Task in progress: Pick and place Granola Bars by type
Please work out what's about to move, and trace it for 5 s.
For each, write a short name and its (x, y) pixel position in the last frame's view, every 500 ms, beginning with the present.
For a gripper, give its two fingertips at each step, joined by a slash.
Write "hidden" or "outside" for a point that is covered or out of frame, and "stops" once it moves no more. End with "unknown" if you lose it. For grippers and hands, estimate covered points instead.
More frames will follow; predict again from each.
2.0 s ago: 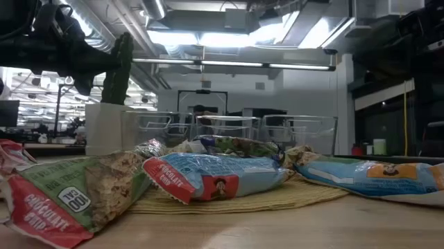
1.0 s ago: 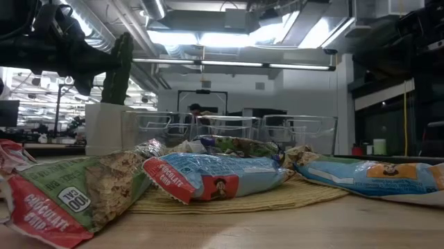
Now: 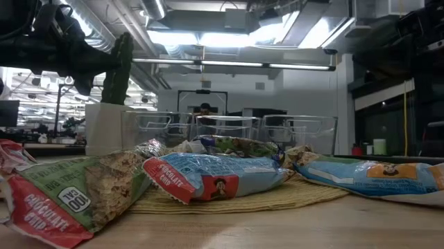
robot's left gripper: (121, 63)/(120, 63) (120, 63)/(120, 63) (121, 64)/(120, 63) (121, 63)/(120, 63) (121, 64)/(120, 63) (121, 64)/(121, 63) (123, 45)/(123, 44) outside outside outside (42, 62)/(2, 34)
robot's right gripper: (354, 60)/(352, 60) (354, 60)/(352, 60) (354, 60)/(352, 60) (354, 60)/(352, 60) (354, 60)/(352, 60) (351, 60)/(350, 61) (350, 40)/(349, 41) outside outside outside outside

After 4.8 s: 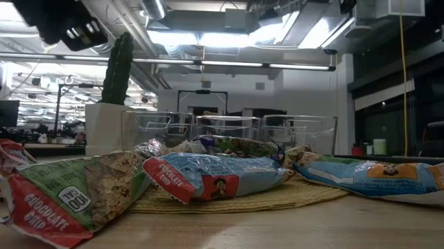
blue and red granola bar: (10, 158) (10, 158) (10, 158) (10, 158) (11, 158) (17, 141) (40, 71) hidden (160, 7) (168, 5) (175, 4)
robot's left gripper: (49, 44)/(29, 26) (40, 96)/outside (6, 155)/outside (20, 161)/outside outside outside (73, 39)/(72, 39) outside outside outside outside
robot's right gripper: outside outside outside outside outside outside outside outside outside/(310, 2) outside/(299, 5) outside

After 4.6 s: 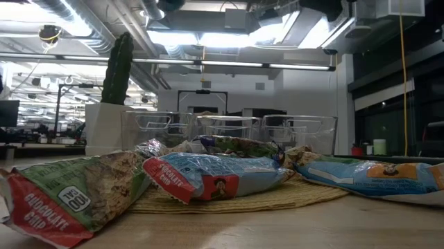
blue and red granola bar: (170, 5) (176, 4) (179, 18) (177, 57) (172, 89) (169, 114) (169, 131) (165, 141) (162, 149) stops
robot's left gripper: (172, 3)/(172, 3) outside (176, 24)/(177, 24) (171, 56)/(171, 56) (155, 87)/(155, 87) (153, 112)/(153, 112) (157, 128)/(158, 128) (157, 128)/(159, 128) (178, 71)/(180, 69) (168, 36)/(165, 32) (142, 10)/(136, 3)
robot's right gripper: outside/(298, 3) outside outside outside/(300, 4) outside/(301, 5) outside/(301, 5) outside/(301, 5) outside/(301, 5) outside/(301, 6) stops

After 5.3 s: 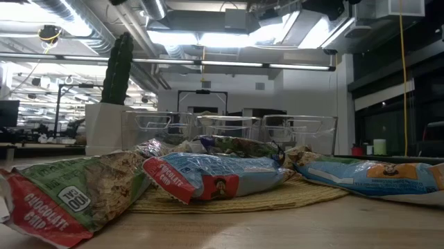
green and red granola bar: (78, 194) (78, 194) (78, 194) (78, 194) (90, 199) (69, 122) (122, 38) (142, 29) (151, 18) (160, 39) (170, 59)
blue and red granola bar: (215, 177) (215, 177) (215, 177) (215, 177) (225, 178) stops
robot's left gripper: outside outside (108, 63)/(126, 12) (77, 152)/(98, 129) (81, 201)/(105, 191) (83, 111)/(84, 110) (126, 40)/(126, 40) (147, 29)/(147, 29) (140, 10)/(140, 9) (165, 8)/(165, 7) (166, 46)/(166, 46)
robot's right gripper: outside/(302, 8) outside/(301, 5) (315, 2)/(304, 12) (318, 8)/(306, 17) (318, 9)/(305, 17) (318, 9)/(305, 16) (316, 5)/(304, 13) (312, 11)/(303, 18) stops

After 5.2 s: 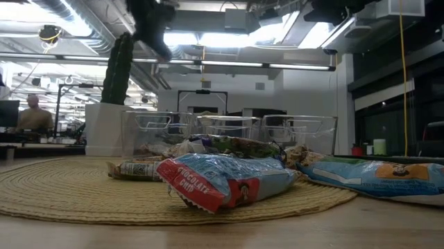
green and red granola bar: (173, 68) (173, 94) (172, 121) (172, 133) (172, 137) (173, 140) stops
robot's left gripper: (163, 59)/(164, 59) (164, 89)/(164, 89) (167, 117)/(168, 117) (163, 138)/(163, 138) (163, 137)/(164, 137) (172, 98)/(174, 96) (175, 50)/(175, 46) stops
robot's right gripper: (311, 9)/(304, 21) (310, 12)/(304, 23) (310, 11)/(304, 23) (310, 11)/(304, 23) (310, 11)/(304, 23) (312, 12)/(305, 25) (313, 9)/(304, 24) outside/(320, 30) outside/(378, 49) (354, 101)/(385, 155) (363, 146)/(391, 179)

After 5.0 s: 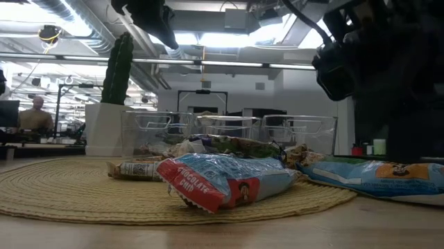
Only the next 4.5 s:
blue and orange granola bar: (385, 180) (385, 180) (385, 180) (386, 180) (390, 165) (386, 109) (369, 100) (344, 64) (328, 57) (309, 50)
robot's right gripper: (363, 146)/(391, 179) (368, 159)/(376, 170) (360, 162)/(372, 174) (355, 181)/(374, 197) (370, 170)/(370, 171) (366, 128)/(366, 129) (354, 104)/(354, 104) (338, 55)/(338, 55) (318, 60)/(318, 60) (296, 59)/(296, 59)

